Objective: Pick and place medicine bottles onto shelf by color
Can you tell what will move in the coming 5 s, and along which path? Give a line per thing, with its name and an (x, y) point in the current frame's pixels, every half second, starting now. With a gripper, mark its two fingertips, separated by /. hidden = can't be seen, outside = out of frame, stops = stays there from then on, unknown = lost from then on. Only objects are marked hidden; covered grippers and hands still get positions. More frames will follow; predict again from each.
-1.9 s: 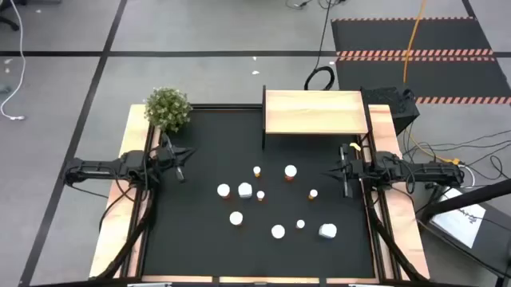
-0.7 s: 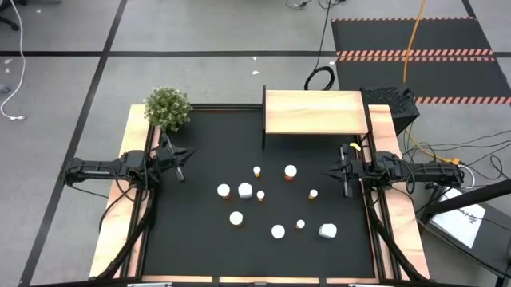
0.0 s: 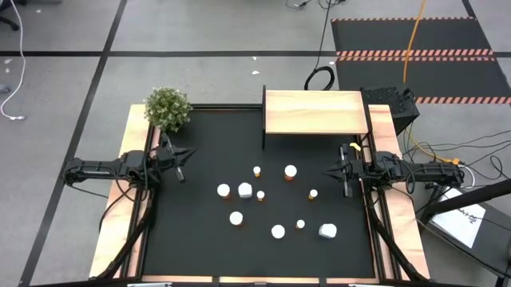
right gripper: (323, 172)/(323, 174) (323, 172)/(323, 174) (323, 172)/(323, 174) (323, 172)/(323, 174) (323, 171)/(323, 173) (325, 164)/(325, 166) (327, 158)/(327, 159) (317, 156)/(317, 158) (311, 156)/(311, 158) (309, 156)/(309, 158) (307, 154)/(307, 156)

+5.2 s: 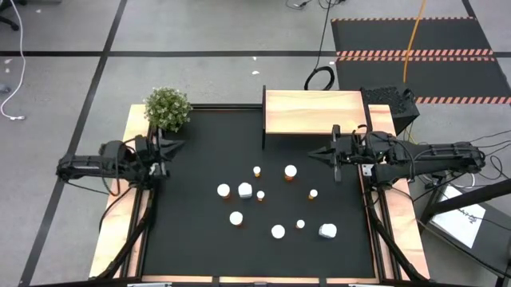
left gripper: (185, 143)/(185, 141) (185, 134)/(185, 132) (206, 142)/(206, 140) (227, 149)/(227, 148) (232, 151)/(232, 149) (231, 155)/(231, 154) stops
right gripper: (307, 153)/(307, 155) (302, 155)/(302, 157) (298, 155)/(299, 160) (295, 155)/(297, 162) (299, 175)/(299, 184) (315, 190)/(311, 200) (315, 190)/(309, 201) (311, 190)/(306, 200) stops

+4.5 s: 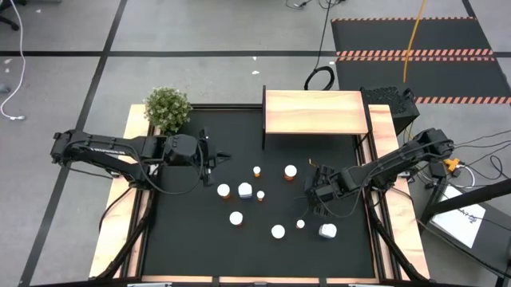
small orange pill bottle: hidden hidden (309, 189) (306, 168) (317, 132) (327, 108) (337, 84) hidden (349, 88) (347, 92) (349, 95)
right gripper: (310, 191)/(308, 200) (309, 190)/(309, 198) (308, 186)/(309, 194) (306, 165)/(308, 172) (316, 129)/(319, 136) (325, 106)/(329, 112) (335, 82)/(339, 87) (349, 79)/(354, 84) (347, 85)/(352, 89) (344, 90)/(351, 95) (346, 92)/(353, 96)

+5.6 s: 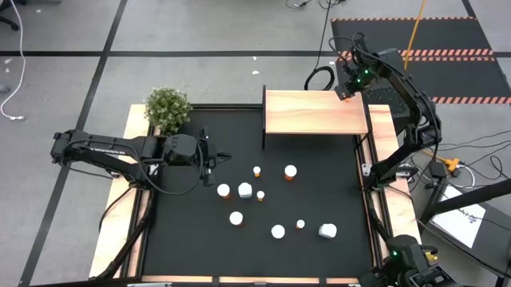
left gripper: (232, 157)/(232, 155) (232, 157)/(232, 155) (232, 157)/(232, 155) (232, 157)/(232, 155) (234, 162)/(233, 157) (236, 167)/(235, 159) (248, 176)/(249, 163) (253, 190)/(257, 177) (256, 197)/(260, 184) (258, 200)/(262, 188) (258, 201)/(262, 189)
right gripper: (345, 92)/(353, 97) (337, 103)/(344, 110) (329, 113)/(336, 122) (322, 124)/(327, 135) (309, 141)/(311, 153) (296, 158)/(295, 171) stops

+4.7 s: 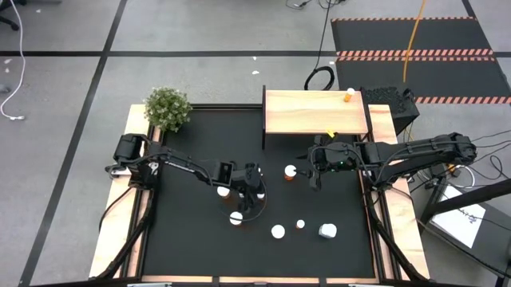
small orange pill bottle: (260, 196) (260, 196) (260, 196) (260, 196) (260, 196) hidden hidden hidden (275, 182) stops
left gripper: (258, 201)/(262, 189) (258, 202)/(262, 190) (258, 202)/(262, 190) (258, 201)/(262, 191) (260, 198)/(262, 191) (264, 193)/(266, 186) (268, 189)/(270, 182) (272, 186)/(274, 178) stops
right gripper: (296, 158)/(295, 171) (296, 158)/(295, 171) (296, 158)/(295, 171) (296, 158)/(295, 171) (295, 159)/(294, 172) (291, 162)/(291, 176) (287, 166)/(288, 180) (282, 170)/(283, 184) (275, 175)/(277, 188) stops

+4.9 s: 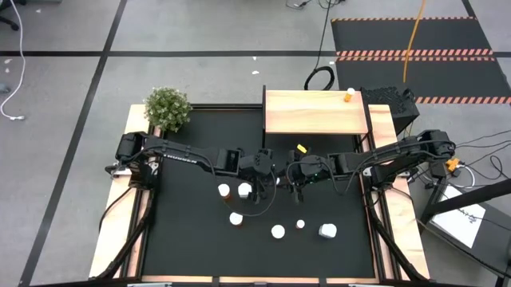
small orange pill bottle: (277, 182) (278, 182) (279, 180) (285, 174) stops
left gripper: (275, 186)/(277, 178) (270, 189)/(274, 176) (267, 179)/(269, 165) (275, 183)/(275, 168) stops
right gripper: (275, 179)/(277, 186) (276, 179)/(278, 186) (278, 177)/(279, 184) (284, 171)/(285, 179) stops

